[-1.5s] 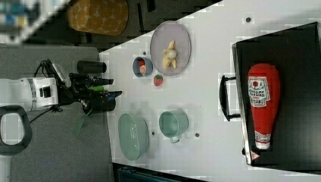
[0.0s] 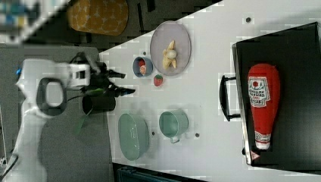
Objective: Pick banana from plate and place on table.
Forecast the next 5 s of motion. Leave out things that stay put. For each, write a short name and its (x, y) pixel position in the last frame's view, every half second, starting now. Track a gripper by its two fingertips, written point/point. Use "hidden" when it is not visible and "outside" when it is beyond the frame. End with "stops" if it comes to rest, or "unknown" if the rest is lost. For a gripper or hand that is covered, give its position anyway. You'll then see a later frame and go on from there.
plush peeled banana: (170, 55) (170, 56) (170, 57) (169, 58) (165, 53) (163, 53) (147, 53) (117, 58) (137, 91) (162, 99) (186, 108)
black robot gripper: (125, 76)/(135, 91) (140, 71)/(149, 85) (154, 66)/(164, 78) (166, 60)/(176, 71) (161, 52)/(170, 60) (160, 52)/(167, 56) (144, 52)/(151, 56) (113, 56)/(122, 63) (130, 89)/(142, 96) (153, 96)/(164, 108) (176, 102)/(185, 120)

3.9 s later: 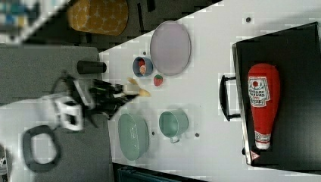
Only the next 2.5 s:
plush peeled banana: (133, 89) (158, 98) (182, 107) (192, 110) stops
black robot gripper: (126, 88)/(138, 95) (149, 94)/(160, 106) (173, 101)/(182, 118) (158, 108)/(168, 128) (118, 114)/(130, 137) (86, 120)/(100, 144)

